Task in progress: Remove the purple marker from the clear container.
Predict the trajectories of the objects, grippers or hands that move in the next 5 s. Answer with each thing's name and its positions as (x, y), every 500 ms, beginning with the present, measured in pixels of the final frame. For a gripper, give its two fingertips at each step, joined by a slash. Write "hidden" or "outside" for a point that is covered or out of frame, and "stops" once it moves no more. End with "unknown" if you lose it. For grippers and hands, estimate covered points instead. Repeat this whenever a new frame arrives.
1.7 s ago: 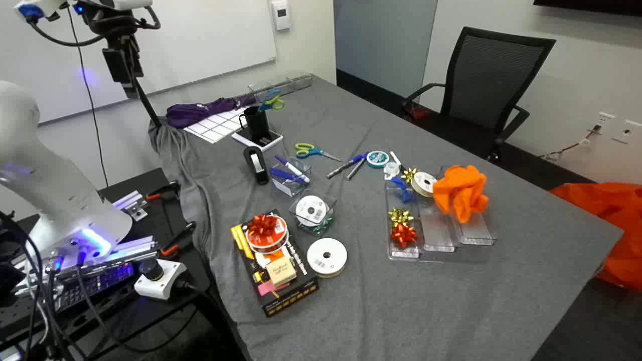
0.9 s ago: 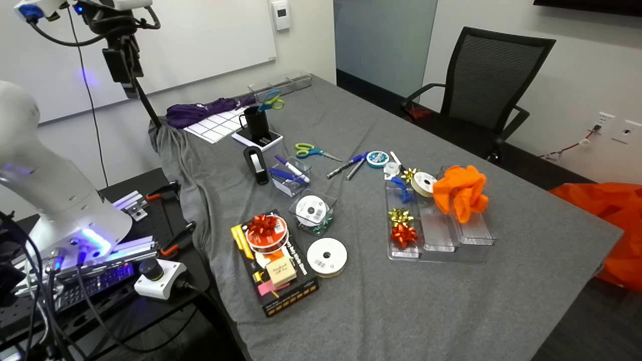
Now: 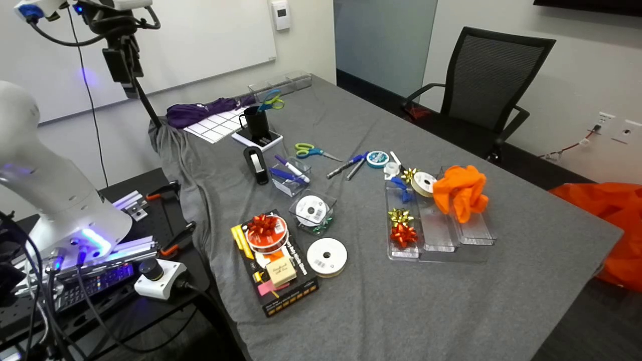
gripper: (136, 95)/(139, 76) (136, 95)/(139, 76) (136, 95)/(140, 76) (159, 95)/(168, 76) (192, 104)/(207, 85) (210, 108)/(229, 88) (210, 108)/(229, 88) (218, 114)/(237, 96) (249, 126)/(266, 109) (252, 126)/(269, 109) (253, 134)/(271, 117)

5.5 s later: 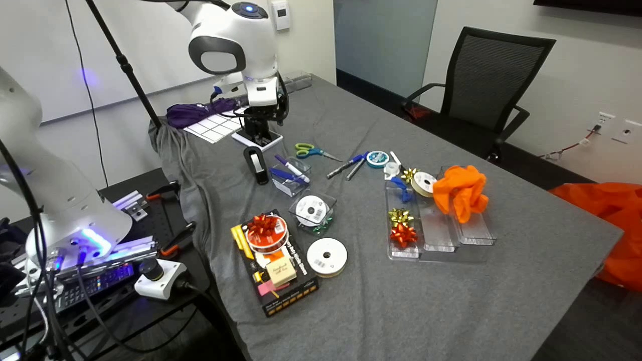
purple and white marker: (292, 168) (292, 168) (292, 168) (292, 168) (292, 168) (292, 168) (292, 170) (289, 162) (285, 151) (287, 118) (311, 118)
gripper: (261, 142)/(279, 126) (271, 154)/(289, 139) (279, 162)/(293, 149) (287, 166)/(293, 161) (290, 173)/(296, 168) (291, 175)/(300, 166) (294, 174)/(297, 171) (294, 174)/(297, 171) (285, 155)/(289, 152) (287, 120)/(290, 117) (311, 120)/(314, 116)

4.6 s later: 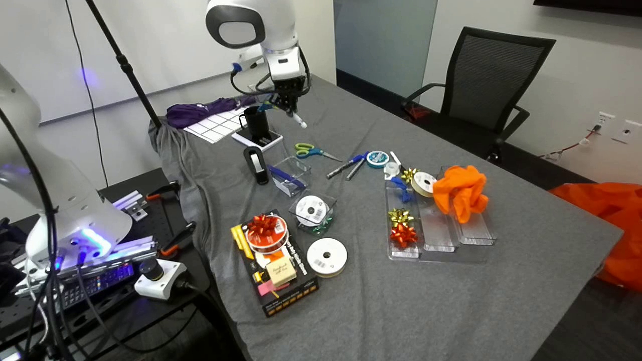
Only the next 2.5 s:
purple and white marker: (291, 111) (315, 120) (327, 135) (336, 147) (338, 155) (339, 160)
gripper: (290, 116)/(293, 113) (316, 124)/(318, 121) (332, 138)/(333, 135) (339, 152)/(340, 149) (341, 155)/(342, 152) (341, 158)/(344, 146)

